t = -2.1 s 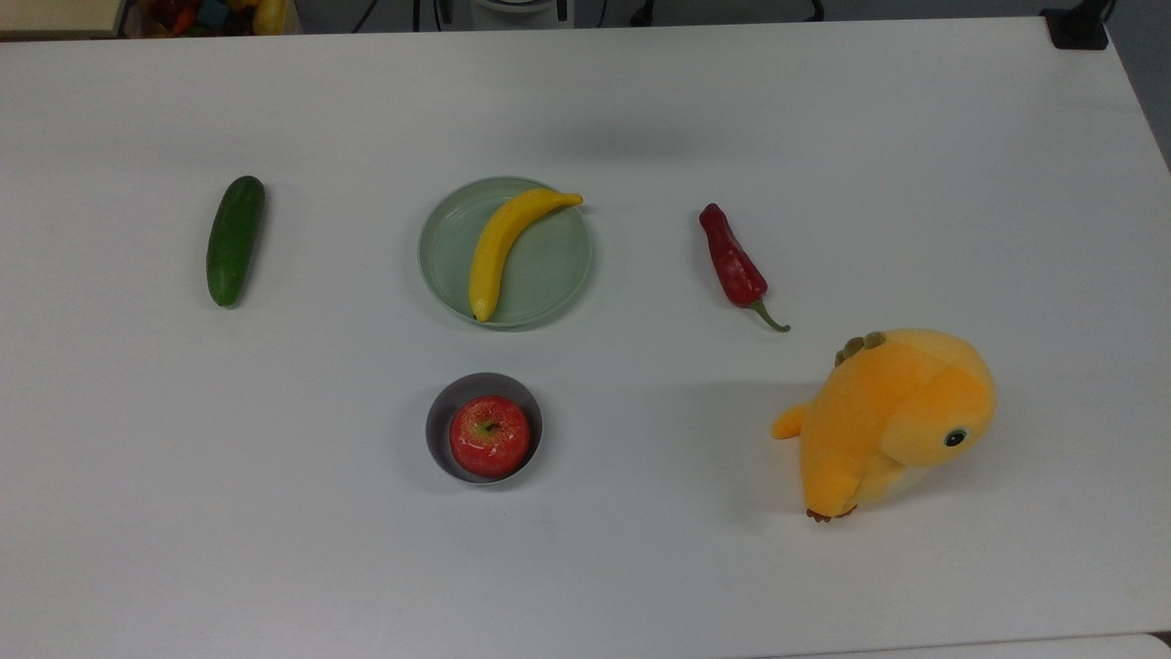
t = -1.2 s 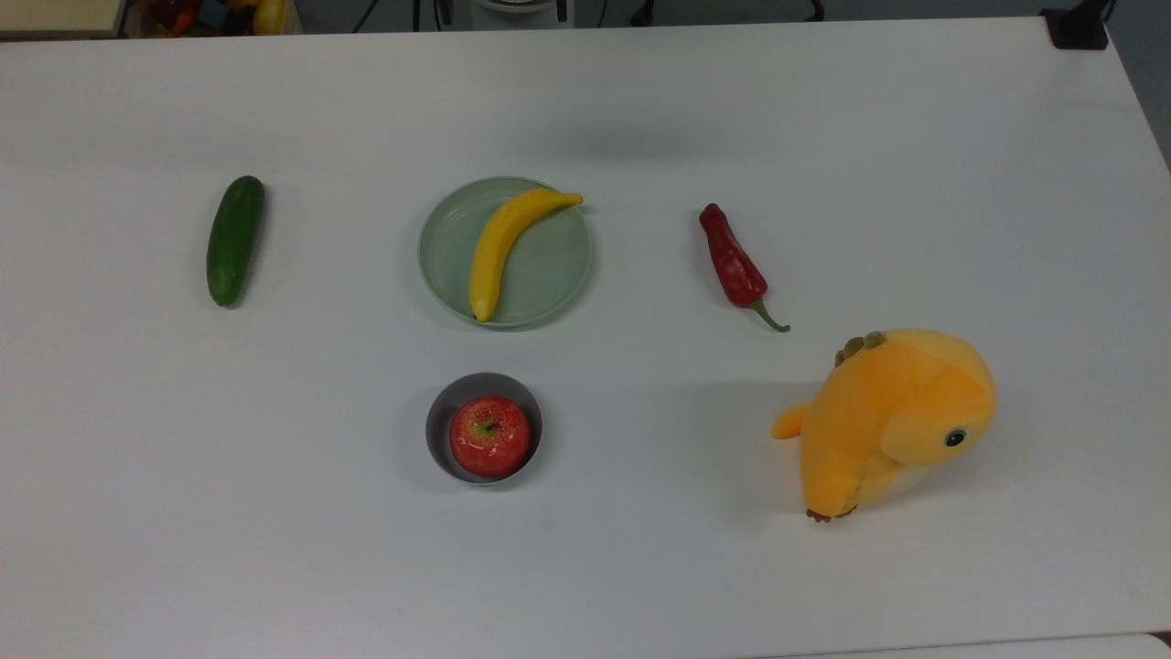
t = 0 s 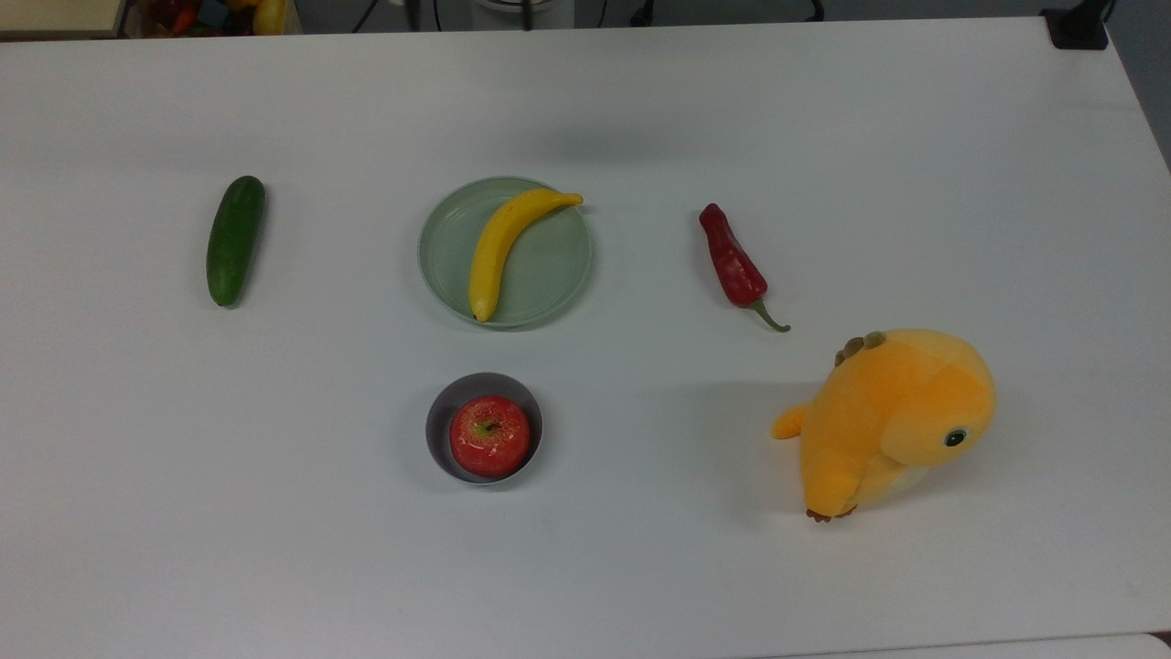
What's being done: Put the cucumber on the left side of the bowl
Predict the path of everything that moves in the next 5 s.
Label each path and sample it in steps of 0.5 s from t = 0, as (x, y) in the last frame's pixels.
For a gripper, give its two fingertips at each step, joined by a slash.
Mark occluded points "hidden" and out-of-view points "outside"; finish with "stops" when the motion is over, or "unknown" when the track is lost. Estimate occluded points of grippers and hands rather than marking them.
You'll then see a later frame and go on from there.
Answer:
green cucumber: (234, 240) (234, 240) (234, 240) (234, 240) (234, 240) (234, 240) (234, 240) (231, 238) (229, 214) (271, 158) (377, 100)
black robot gripper: (413, 27)/(527, 27) (244, 61)/(357, 67) (158, 114)/(263, 118) (153, 172)/(248, 180) (169, 205)/(254, 212) (179, 222)/(261, 230) (203, 231)/(258, 239) (209, 228)/(257, 238) (207, 204)/(258, 214) (246, 147)/(302, 157) (350, 90)/(409, 94)

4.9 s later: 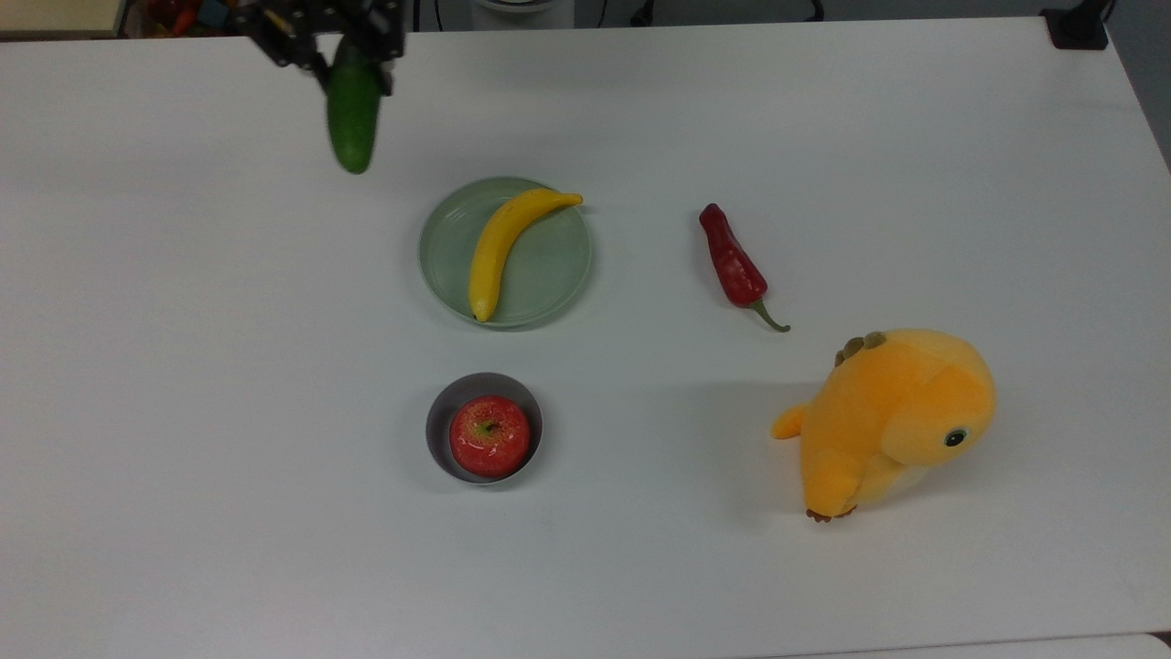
green cucumber: (355, 99) (509, 109) (586, 154) (616, 202) (629, 241) (633, 260) (634, 275) (606, 323) (580, 387) (584, 413) (586, 426)
black robot gripper: (328, 88)/(386, 93) (482, 105)/(540, 101) (559, 150)/(614, 145) (591, 199)/(643, 194) (605, 239)/(655, 233) (609, 260)/(658, 255) (608, 277)/(659, 272) (580, 327)/(634, 321) (553, 393)/(608, 387) (557, 421)/(612, 415) (545, 417)/(626, 410)

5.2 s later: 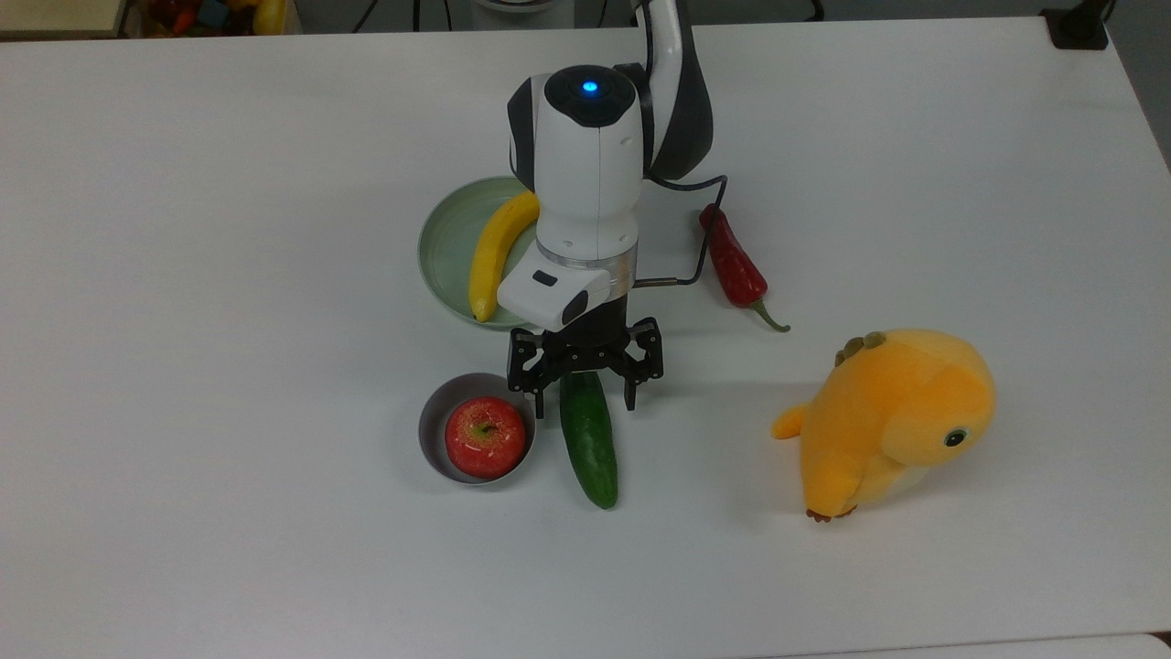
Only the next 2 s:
black robot gripper: (540, 416)/(631, 408) (529, 365)/(625, 358) (470, 183)/(574, 196) outside outside

